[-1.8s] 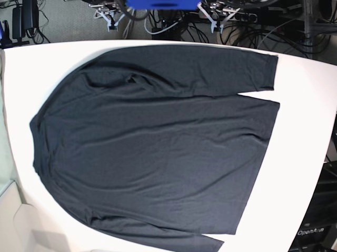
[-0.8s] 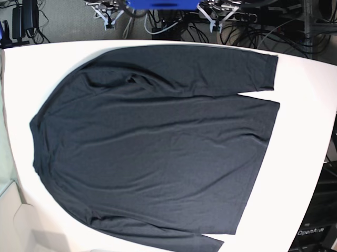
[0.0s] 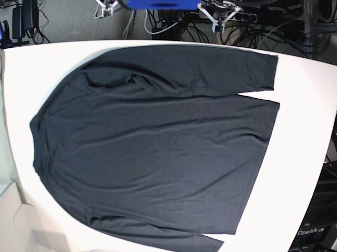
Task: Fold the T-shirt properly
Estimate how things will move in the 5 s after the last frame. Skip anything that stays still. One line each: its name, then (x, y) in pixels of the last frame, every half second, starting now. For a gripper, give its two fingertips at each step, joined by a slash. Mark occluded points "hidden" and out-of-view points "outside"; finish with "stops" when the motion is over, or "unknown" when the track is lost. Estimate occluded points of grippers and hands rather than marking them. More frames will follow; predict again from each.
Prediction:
robot's left gripper: (211, 18)/(211, 18) (221, 20)/(221, 20) (227, 12)/(227, 12) (245, 3)/(245, 3) (236, 10)/(236, 10) (257, 47)/(257, 47) (286, 56)/(272, 57) (284, 62)/(272, 65) (284, 60)/(273, 64) (284, 60)/(274, 64) (273, 61)/(262, 65)
robot's right gripper: (116, 4)/(115, 4) (104, 4)/(103, 4) outside outside (77, 15)/(76, 15) (77, 46)/(76, 46) (82, 55)/(68, 56) (82, 60)/(67, 61) stops

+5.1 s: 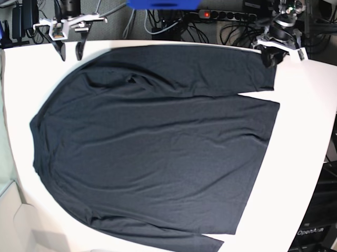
dark navy long-sleeved T-shirt: (154, 144) (154, 144) (154, 144) (154, 144) (154, 144) (154, 144) (153, 145) (153, 148) (153, 149) stops
robot's left gripper: (271, 62)/(263, 64) (265, 65)/(265, 65) (264, 66)/(264, 66) (267, 66)/(266, 66) (267, 66)/(266, 66) (267, 66)/(266, 67) (267, 79)/(266, 79) (273, 96)/(273, 96) (277, 96)/(276, 96) stops
robot's right gripper: (83, 59)/(69, 60) (83, 66)/(69, 66) (86, 74)/(70, 72) (81, 74)/(71, 67) (92, 71)/(82, 63) (92, 72)/(87, 68) (91, 81)/(90, 80) (83, 98)/(82, 97) (90, 84)/(83, 80) (96, 79)/(89, 75) (100, 87)/(100, 86)

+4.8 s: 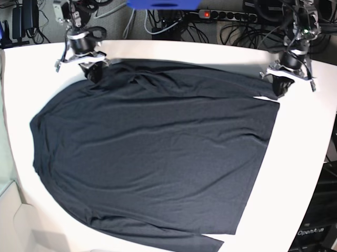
dark navy long-sleeved T-shirt: (153, 150) (152, 154) (151, 158) (151, 161) stops
robot's left gripper: (276, 94)/(276, 94) (276, 99)/(276, 99) (281, 123)/(281, 123) (283, 127)/(282, 128) (282, 136)/(281, 136) (272, 140)/(272, 140) (277, 139)/(276, 139) (275, 143)/(267, 151) (275, 114)/(266, 121) (276, 108)/(267, 114) (277, 105)/(268, 111)
robot's right gripper: (99, 84)/(97, 83) (95, 97)/(94, 97) (98, 120)/(97, 119) (97, 135)/(96, 135) (95, 142)/(94, 142) (97, 139)/(96, 139) (97, 139)/(96, 139) (98, 137)/(97, 137) (101, 134)/(93, 130) (104, 113)/(95, 108) (110, 108)/(100, 102)

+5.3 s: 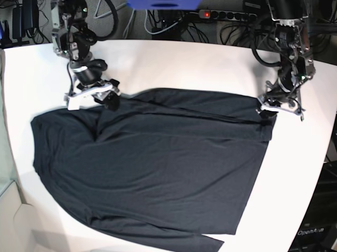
dark navy long-sleeved T-shirt: (151, 162) (151, 162) (151, 162) (151, 162) (151, 162) (150, 162) (149, 164) (146, 171) (145, 175) (144, 178) (143, 181)
robot's left gripper: (271, 109)/(262, 115) (269, 112)/(267, 113) (268, 112)/(267, 112) (267, 112)/(267, 112) (267, 112)/(267, 112) (267, 112)/(267, 113) (267, 124)/(267, 124) (270, 143)/(270, 144) (271, 162)/(271, 163) (271, 174)/(270, 174) (271, 186)/(270, 187)
robot's right gripper: (118, 110)/(108, 105) (120, 108)/(110, 102) (125, 108)/(115, 103) (126, 115)/(116, 109) (122, 112)/(113, 106) (120, 109)/(119, 108) (112, 128)/(112, 128) (114, 147)/(113, 147) (110, 162)/(109, 162) (111, 169)/(110, 169) (111, 171)/(110, 171)

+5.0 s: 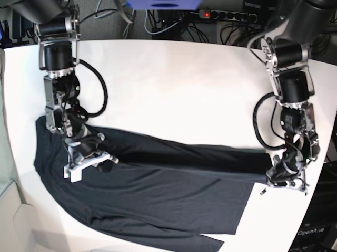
dark navy long-sleeved T-shirt: (143, 181) (143, 180) (143, 180) (143, 180) (143, 180) (143, 180) (143, 179) (143, 179) (143, 178) (142, 177) (146, 172)
robot's left gripper: (271, 186)/(270, 187) (258, 177)/(257, 178) (259, 181)/(258, 181) (265, 184)/(254, 189) (265, 171)/(252, 176) (265, 166)/(253, 171) (261, 165)/(249, 169) (265, 156)/(253, 160) (267, 155)/(255, 158) (266, 152)/(253, 154) (276, 144)/(264, 146)
robot's right gripper: (111, 171)/(110, 171) (106, 176)/(105, 175) (105, 176)/(104, 175) (105, 176)/(97, 173) (82, 157)/(72, 153) (72, 148)/(65, 145) (67, 136)/(61, 133) (63, 137)/(57, 134) (59, 131)/(53, 128) (51, 126)/(45, 123) (51, 119)/(45, 117)

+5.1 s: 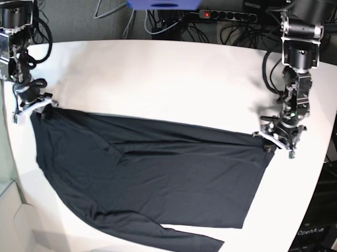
dark navy long-sleeved T-shirt: (147, 171) (151, 165) (154, 155) (155, 142) (157, 129) (159, 123) stops
robot's left gripper: (278, 143)/(265, 144) (281, 131)/(269, 132) (278, 113)/(265, 112) (285, 97)/(272, 95) (297, 78)/(284, 76) (297, 77)/(284, 75) (295, 80)/(282, 78) (287, 82)/(273, 80) (302, 92)/(285, 92) (306, 113)/(289, 115) (300, 163)/(283, 166)
robot's right gripper: (53, 117)/(47, 115) (54, 105)/(52, 104) (57, 88)/(56, 88) (53, 76)/(52, 76) (49, 61)/(48, 61) (51, 58)/(49, 58) (59, 62)/(58, 62) (44, 72)/(43, 72) (46, 91)/(34, 90) (34, 119)/(21, 117) (51, 155)/(37, 155)

